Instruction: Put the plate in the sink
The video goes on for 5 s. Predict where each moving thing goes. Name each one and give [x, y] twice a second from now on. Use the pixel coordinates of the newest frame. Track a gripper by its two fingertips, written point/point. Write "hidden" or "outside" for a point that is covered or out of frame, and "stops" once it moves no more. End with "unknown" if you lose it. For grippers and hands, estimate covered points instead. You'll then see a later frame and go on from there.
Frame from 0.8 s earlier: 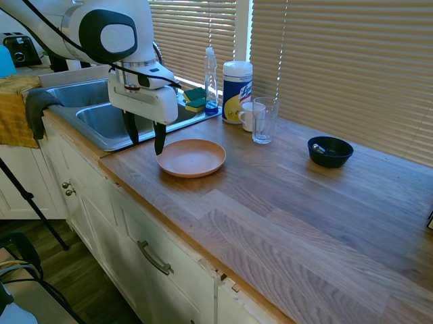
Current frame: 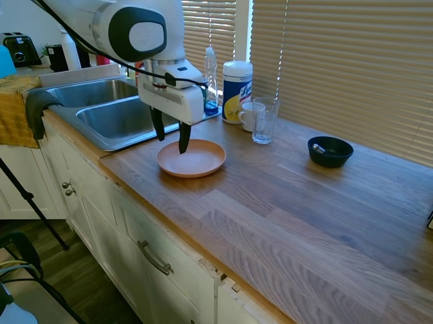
orange plate: [191, 158] [191, 158] [191, 158] [191, 157] [191, 156] [190, 154] [190, 150] [187, 140] [165, 111] [151, 94] [138, 105]
gripper: [186, 151]/[167, 139] [217, 169]/[200, 153] [222, 174]/[205, 155] [219, 174]/[202, 154] [216, 171]/[204, 157] [217, 168]/[210, 161] [215, 164]/[214, 164] [209, 152]/[209, 152] [186, 118]/[186, 118] [174, 98]/[174, 98] [155, 98]/[155, 98]

